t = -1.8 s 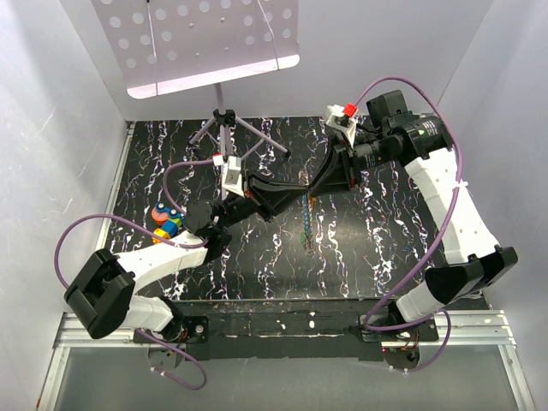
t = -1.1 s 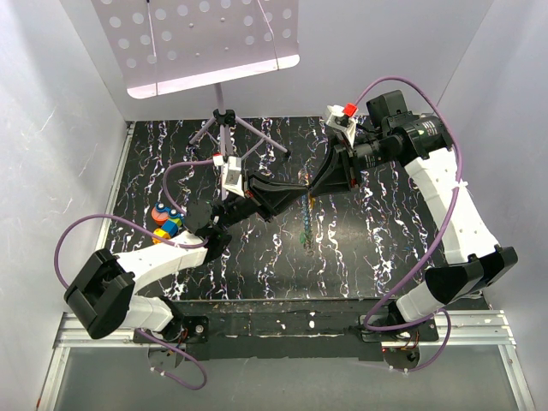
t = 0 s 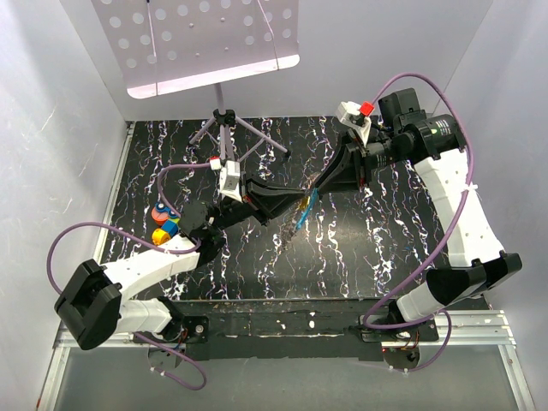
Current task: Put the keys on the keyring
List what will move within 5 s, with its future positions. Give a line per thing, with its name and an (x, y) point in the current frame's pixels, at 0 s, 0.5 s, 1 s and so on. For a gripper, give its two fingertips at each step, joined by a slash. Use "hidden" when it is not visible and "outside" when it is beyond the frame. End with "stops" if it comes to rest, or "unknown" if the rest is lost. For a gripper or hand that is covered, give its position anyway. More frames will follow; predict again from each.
large keyring with blue handle: (302, 208) (299, 213) (297, 212) (296, 206) (294, 201) (292, 199) (293, 205) stops
key with yellow tag: (305, 201) (302, 203) (301, 201) (297, 197) (296, 194) (296, 192) (297, 196) stops
robot's left gripper: (304, 190)/(304, 192) (300, 191)/(300, 192) (296, 189)/(296, 190) (292, 186)/(292, 187) (293, 179)/(293, 180) (293, 179)/(294, 180) (295, 186)/(295, 188) stops
robot's right gripper: (316, 190)/(314, 184) (317, 188)/(316, 182) (319, 184)/(318, 178) (328, 162)/(331, 159) (320, 159)/(320, 159) (323, 174)/(322, 167) (318, 187)/(316, 179) (313, 187)/(310, 179) (303, 190)/(299, 182) stops

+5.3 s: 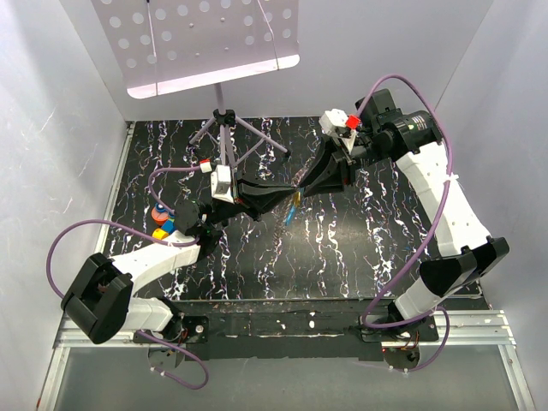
large keyring with blue handle: (291, 208) (291, 206) (293, 207) (295, 208) (294, 208) (294, 208) (303, 218) (307, 222) (305, 224) stops
key with yellow tag: (296, 198) (296, 198) (297, 198) (298, 198) (298, 199) (298, 200) (307, 209) (313, 215) stops
robot's left gripper: (295, 186)/(295, 187) (295, 186)/(295, 187) (294, 185)/(294, 186) (294, 185)/(295, 187) (294, 186)/(295, 187) (294, 183)/(295, 188) (276, 169)/(285, 197) (291, 197)/(296, 214) (303, 194)/(308, 206) (302, 202)/(305, 207) (305, 205)/(306, 209)
robot's right gripper: (302, 194)/(298, 185) (302, 194)/(298, 186) (304, 191)/(301, 183) (299, 194)/(296, 186) (297, 193)/(295, 189) (296, 190)/(296, 190) (304, 199)/(304, 199) (309, 207)/(309, 207) stops

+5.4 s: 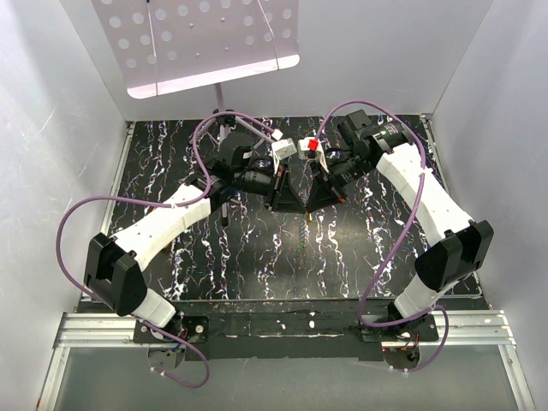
large keyring with blue handle: (303, 228) (304, 225) (301, 220) (296, 203) (299, 203) (298, 204) (297, 205) (298, 204) (299, 203) (304, 202) (306, 203)
key with yellow tag: (309, 217) (306, 216) (303, 210) (302, 192) (304, 193) (304, 193) (303, 194) (304, 192) (306, 189) (308, 191) (309, 195)
robot's left gripper: (306, 209)/(306, 211) (303, 210)/(304, 211) (299, 201)/(300, 202) (300, 181)/(300, 182) (299, 182)/(300, 183) (300, 182)/(300, 183) (300, 184)/(300, 185) (300, 185)/(300, 186) (300, 183)/(300, 184) (304, 180)/(304, 181) (306, 182)/(306, 183)
robot's right gripper: (306, 209)/(306, 209) (308, 211)/(306, 203) (317, 197)/(314, 185) (318, 193)/(313, 180) (320, 191)/(316, 180) (322, 188)/(319, 178) (328, 190)/(325, 180) (328, 189)/(325, 180) (327, 173)/(326, 163) (324, 177)/(321, 167) (313, 187)/(312, 177)

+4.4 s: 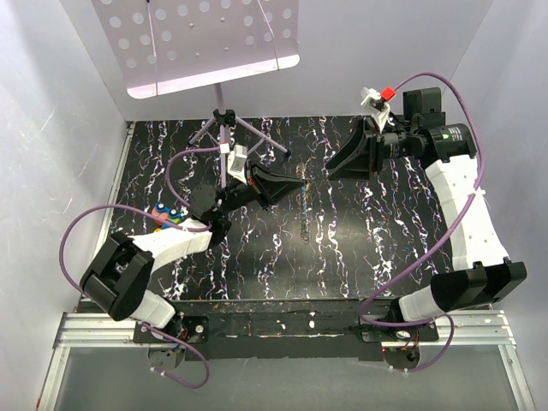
robot's right gripper: (327, 176)/(324, 165) (313, 187)/(311, 177) (311, 187)/(311, 181) (311, 184)/(311, 184) (311, 184)/(311, 184) (311, 187)/(311, 187) (309, 191)/(309, 191) (305, 191)/(305, 191) (303, 192)/(303, 192) (305, 194)/(304, 187) (308, 193)/(306, 183)

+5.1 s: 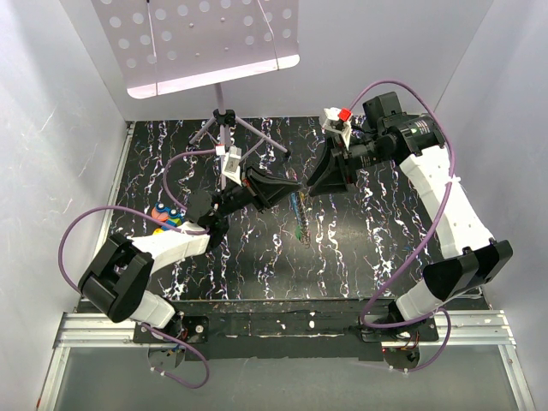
large keyring with blue handle: (299, 208) (297, 207) (297, 207) (297, 207) (296, 207) (296, 207) (296, 208) (299, 216) (301, 225) stops
key with yellow tag: (301, 196) (302, 197) (303, 199) (302, 200) (303, 201) (304, 202) (303, 203) (304, 211) (306, 221) stops
robot's left gripper: (299, 183)/(300, 184) (300, 183)/(300, 184) (300, 183)/(300, 184) (300, 183)/(300, 184) (299, 182)/(300, 183) (299, 182)/(299, 183) (299, 182)/(299, 183) (291, 176)/(291, 187) (291, 187)/(292, 201) (295, 203)/(298, 211) (300, 204)/(303, 210)
robot's right gripper: (308, 192)/(306, 183) (304, 190)/(303, 183) (301, 190)/(300, 186) (300, 189)/(300, 188) (299, 192)/(299, 189) (299, 193)/(299, 192) (299, 192)/(299, 192) (301, 202)/(301, 202) (304, 216)/(304, 216) (301, 212)/(301, 212) (301, 213)/(301, 213)

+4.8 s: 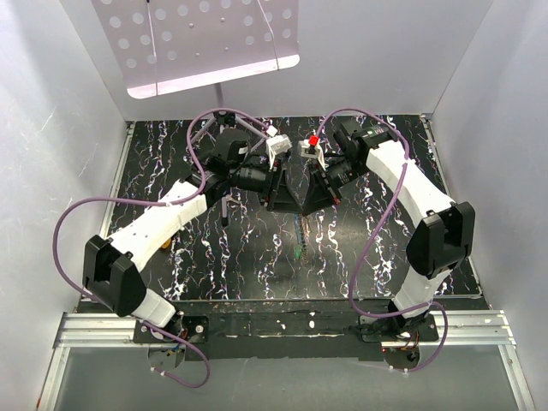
large keyring with blue handle: (300, 228) (298, 228) (296, 229) (293, 230) (298, 204) (300, 194) (301, 195) (303, 196) (301, 199) (303, 200) (307, 198)
key with yellow tag: (304, 222) (303, 222) (301, 220) (295, 219) (303, 198) (305, 189) (308, 189) (311, 193) stops
robot's left gripper: (299, 204)/(303, 211) (301, 208)/(304, 212) (301, 210)/(301, 210) (294, 213)/(294, 214) (303, 182)/(304, 183) (301, 175)/(301, 176) (305, 176)/(305, 177) (307, 177)/(307, 178) stops
robot's right gripper: (301, 212)/(301, 212) (300, 212)/(300, 212) (300, 213)/(300, 213) (307, 198)/(305, 190) (321, 194)/(318, 185) (317, 186)/(317, 179) (312, 183)/(312, 178) (316, 180)/(316, 174) (316, 187)/(315, 183) (315, 186)/(315, 186) (312, 188)/(312, 188)

